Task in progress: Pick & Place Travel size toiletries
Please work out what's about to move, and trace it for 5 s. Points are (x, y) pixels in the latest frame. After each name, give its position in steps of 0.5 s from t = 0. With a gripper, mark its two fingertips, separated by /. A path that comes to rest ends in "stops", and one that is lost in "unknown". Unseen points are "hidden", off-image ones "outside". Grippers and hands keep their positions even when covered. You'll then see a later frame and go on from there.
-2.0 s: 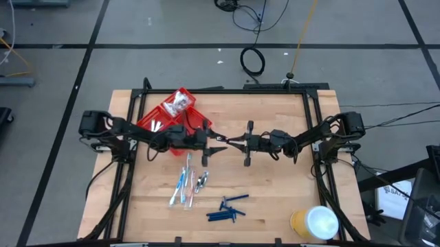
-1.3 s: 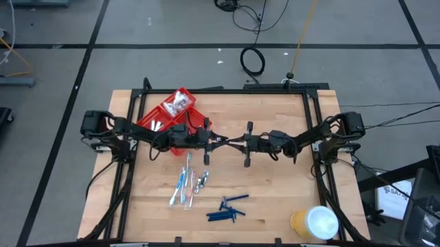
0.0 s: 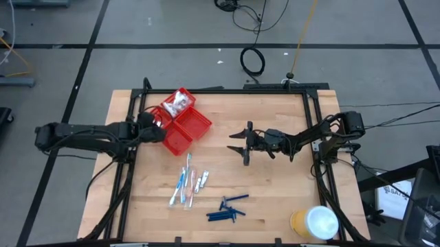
small toothpaste tube: (198, 185) (198, 185) (198, 185) hidden hidden hidden hidden hidden hidden hidden (159, 125)
robot's left gripper: (152, 120)/(156, 122) (156, 121)/(160, 123) (195, 150)/(196, 152) (201, 177)/(201, 178) (195, 183)/(198, 190) (194, 184)/(197, 191) (196, 178)/(197, 180) (200, 168)/(200, 169) (169, 134)/(170, 135) (148, 126)/(149, 127) (151, 126)/(152, 126)

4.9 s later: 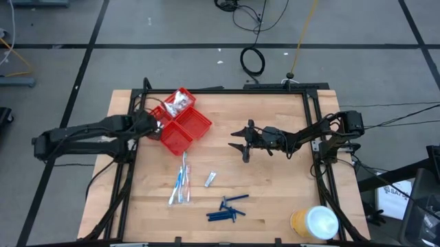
robot's left gripper: (149, 127)/(150, 127) (149, 123)/(156, 125) (165, 125)/(173, 128) (193, 156)/(197, 163) (206, 175)/(209, 181) (204, 174)/(208, 180) (203, 170)/(205, 177) (205, 170)/(205, 171) (203, 151)/(204, 153) (163, 124)/(164, 125) (148, 128)/(152, 128)

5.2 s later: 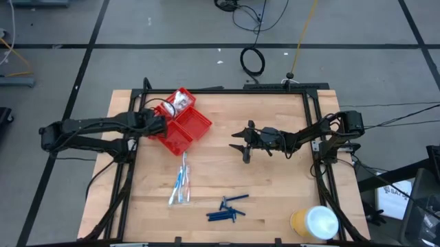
blue disposable razor: (236, 198) (236, 198) (236, 198) (236, 198) (236, 198) (235, 197) (232, 190) (225, 167) (219, 141) (215, 125) (217, 119)
robot's left gripper: (148, 127)/(153, 128) (147, 125)/(154, 127) (162, 121)/(168, 124) (186, 113)/(191, 119) (189, 116)/(193, 121) (191, 118)/(195, 123) (196, 118)/(199, 124) (201, 124)/(203, 131) (199, 123)/(201, 130) (202, 130)/(203, 137) (195, 123)/(197, 130)
robot's right gripper: (228, 144)/(230, 136) (228, 144)/(230, 136) (228, 151)/(229, 142) (238, 186)/(236, 176) (240, 200)/(238, 191) (243, 202)/(241, 193) (241, 186)/(241, 185) (230, 169)/(230, 168) (220, 142)/(220, 141) (217, 130)/(218, 129) (222, 120)/(222, 120)

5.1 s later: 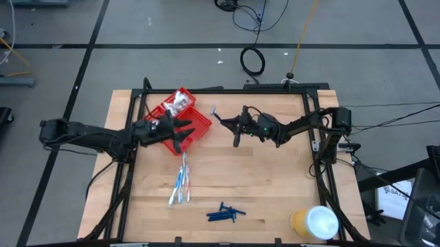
blue disposable razor: (218, 118) (210, 131) (209, 133) (203, 127) hidden hidden (190, 115) stops
robot's left gripper: (194, 122)/(196, 128) (202, 125)/(203, 132) (212, 128)/(213, 136) (213, 132)/(213, 132) (194, 112)/(195, 113) (193, 114)/(194, 115) (191, 114)/(197, 118) stops
robot's right gripper: (221, 122)/(221, 121) (213, 132)/(213, 131) (212, 136)/(212, 135) (212, 136)/(212, 135) (213, 136)/(214, 130) (213, 136)/(214, 130) (213, 136)/(214, 130) (213, 136)/(214, 130) (218, 163)/(217, 155) (232, 200)/(230, 189) (239, 216)/(239, 205)

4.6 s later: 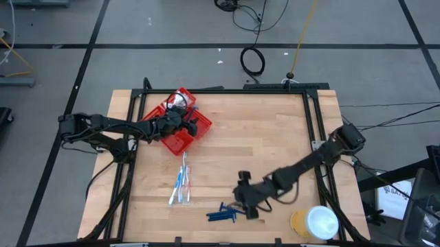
blue disposable razor: (232, 209) (232, 209) (233, 206) (234, 188) (236, 151) (231, 131) (227, 135) (223, 139) (204, 115) hidden hidden
robot's left gripper: (189, 112)/(199, 118) (188, 113)/(198, 119) (189, 115)/(198, 121) (191, 112)/(200, 119) (194, 112)/(202, 120) (214, 127)/(217, 138) (226, 130)/(229, 143) (227, 137)/(227, 138) (208, 116)/(208, 116) (197, 124)/(198, 125) (194, 121)/(201, 126)
robot's right gripper: (235, 206)/(233, 194) (238, 215)/(238, 204) (239, 211)/(239, 204) (238, 198)/(238, 197) (243, 149)/(243, 148) (230, 136)/(230, 135) (226, 143)/(226, 142) (226, 144)/(226, 142) (227, 149)/(228, 143) stops

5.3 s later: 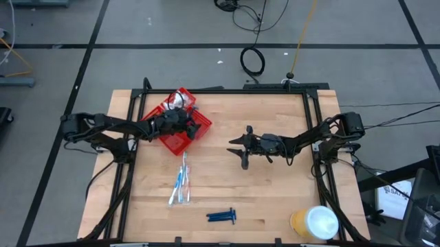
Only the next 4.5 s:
blue disposable razor: (219, 213) (219, 213) (219, 213) (219, 213) (220, 202) (221, 190) (222, 183) stops
blue disposable razor: (222, 216) (222, 216) (222, 216) (222, 216) (223, 207) (223, 198) (223, 193) (223, 193) (223, 192) (223, 189)
blue disposable razor: (221, 219) (221, 219) (221, 219) (221, 219) (223, 222) (225, 225) (226, 226) (232, 224) (235, 213) (223, 190)
robot's right gripper: (226, 149)/(228, 143) (226, 149)/(228, 142) (225, 177)/(224, 169) (225, 220)/(221, 211) (228, 230)/(225, 224) (224, 213)/(222, 206) (235, 231)/(232, 224) (239, 235)/(236, 227) (234, 216)/(233, 209) (225, 202)/(224, 195)

